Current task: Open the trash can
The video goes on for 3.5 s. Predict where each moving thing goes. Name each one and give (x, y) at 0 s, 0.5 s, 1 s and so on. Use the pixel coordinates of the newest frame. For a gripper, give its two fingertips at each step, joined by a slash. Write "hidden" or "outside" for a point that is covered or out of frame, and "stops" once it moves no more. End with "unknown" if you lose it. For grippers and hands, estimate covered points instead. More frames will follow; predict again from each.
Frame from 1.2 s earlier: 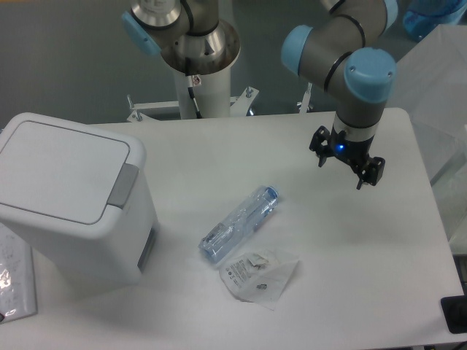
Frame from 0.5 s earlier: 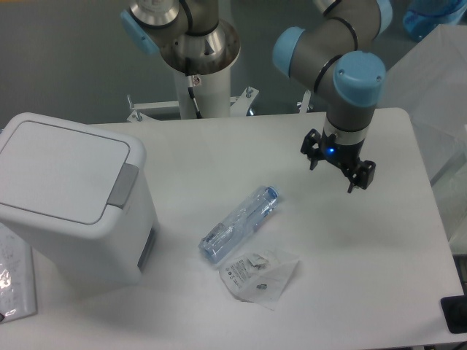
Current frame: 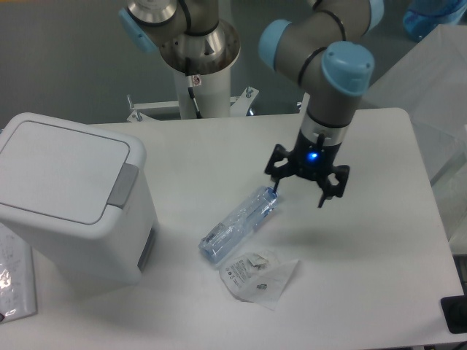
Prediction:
white trash can lid: (61, 171) (61, 171) (61, 171) (61, 171) (61, 171) (46, 157) (9, 139) (9, 139)
gripper: (320, 204)/(278, 191) (278, 217)/(228, 205) (213, 214)/(159, 196) (185, 198)/(131, 179) (184, 209)/(132, 191) (184, 213)/(133, 196) (185, 211)/(132, 193) (231, 211)/(177, 199)

